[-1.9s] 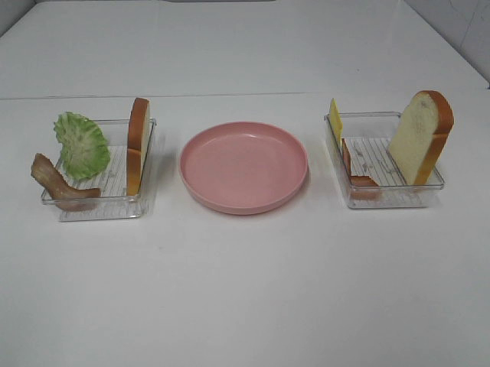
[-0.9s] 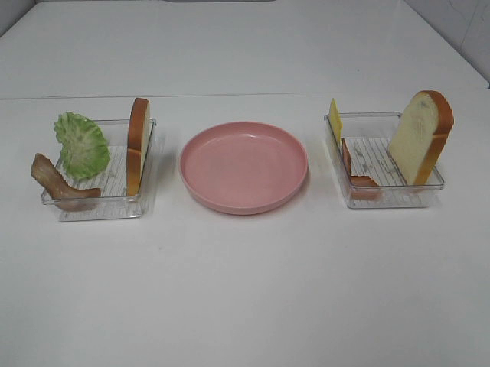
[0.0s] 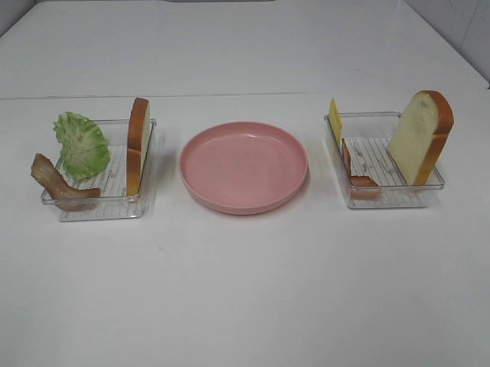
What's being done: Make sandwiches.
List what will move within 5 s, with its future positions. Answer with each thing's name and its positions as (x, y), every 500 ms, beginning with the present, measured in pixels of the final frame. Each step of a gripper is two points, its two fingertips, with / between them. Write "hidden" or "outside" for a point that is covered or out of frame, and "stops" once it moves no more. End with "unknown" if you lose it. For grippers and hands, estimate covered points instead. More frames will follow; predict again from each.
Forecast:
bread slice: (138, 146) (138, 146) (138, 146) (138, 146) (138, 146) (138, 146) (138, 146) (138, 146) (137, 146) (135, 147) (154, 102)
left gripper: outside outside outside (0, 90)/(1, 86) (13, 86)/(54, 81) (57, 86)/(124, 83) (107, 108)/(168, 109) (113, 124)/(167, 128) (118, 124)/(158, 130) (124, 125)/(149, 132) (138, 76)/(160, 83)

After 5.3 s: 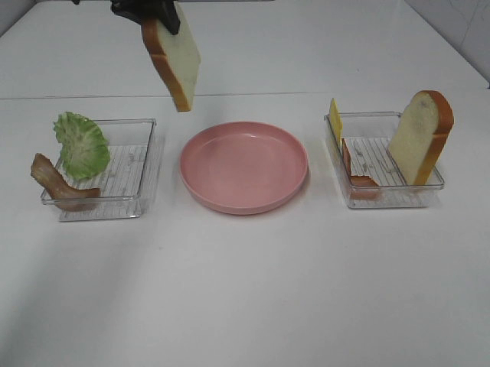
bread slice: (174, 56) (230, 95) (249, 122) (258, 144) (256, 153) (253, 158) (247, 165) stops
left gripper: (150, 28)/(175, 34) (200, 76)/(226, 76) (217, 106)/(243, 105) (226, 130)/(252, 128) (216, 145)/(265, 128) (210, 142)/(248, 140) (191, 105)/(233, 111) (153, 75)/(198, 87) (78, 64)/(127, 69) (33, 71)/(83, 69) (34, 99)/(82, 96)

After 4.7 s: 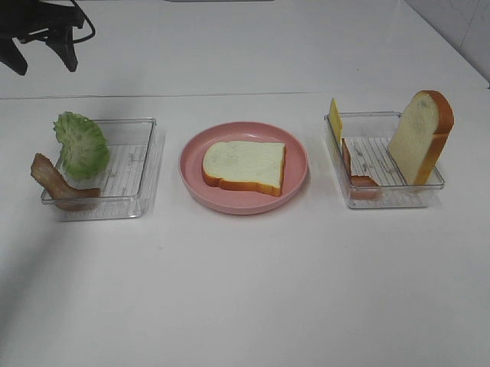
green lettuce leaf: (82, 145) (82, 145) (83, 146) (85, 148) (94, 137) (133, 120) (200, 121) (267, 122) (277, 131) (258, 145) (240, 158)
left gripper: (23, 75)/(73, 71) (40, 111)/(86, 109) (56, 137)/(92, 136) (68, 135)/(79, 136) (82, 123)/(90, 125) (125, 106)/(132, 107) (191, 109)/(198, 109) (257, 111)/(264, 110) (259, 118)/(275, 116) (230, 126)/(257, 125) (201, 134)/(240, 134)

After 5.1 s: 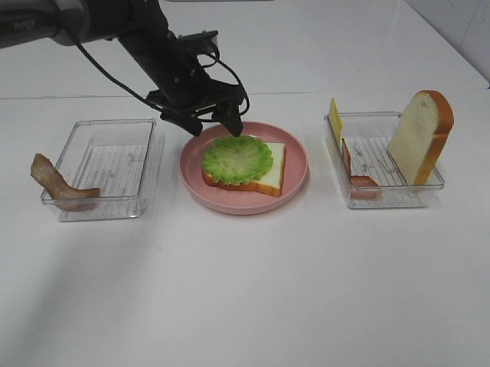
bacon strip: (61, 187) (61, 187) (61, 187) (61, 187) (61, 187) (61, 187) (61, 187) (61, 187) (61, 187) (62, 184) (75, 169)
left gripper: (197, 135)/(237, 135) (123, 91)/(170, 95) (61, 56)/(114, 59) (28, 77)/(83, 80) (15, 142)/(72, 144) (6, 170)/(61, 163) (28, 176)/(70, 169) (39, 177)/(61, 180) (45, 179)/(52, 182) (46, 175)/(54, 178) (58, 157)/(66, 159)

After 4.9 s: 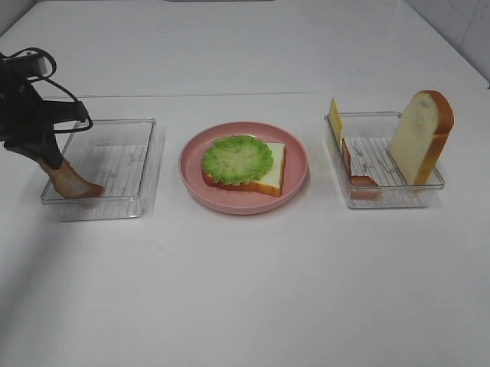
bacon strip: (67, 178) (126, 106) (200, 106) (264, 138) (255, 148) (250, 154) (248, 161) stops
left gripper: (50, 166)/(57, 169) (114, 97)/(121, 96) (192, 98)/(200, 94) (258, 130)/(265, 126) (242, 142)/(250, 139) (225, 142)/(246, 134) (191, 115)/(232, 108) (123, 77)/(175, 74) outside outside outside

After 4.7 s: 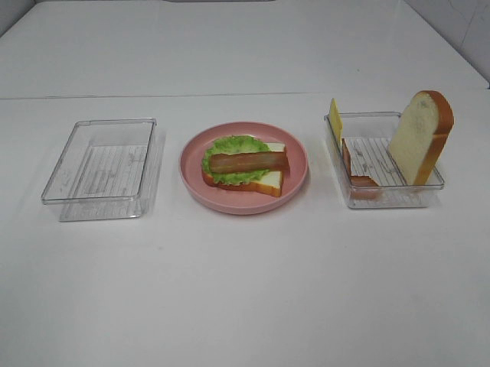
right gripper: outside outside outside outside (465, 121)/(482, 128) (392, 102)/(451, 107) (353, 125)/(405, 127) (329, 146)/(372, 145) (335, 156)/(365, 155) (338, 156)/(361, 154) (342, 159)/(358, 155)

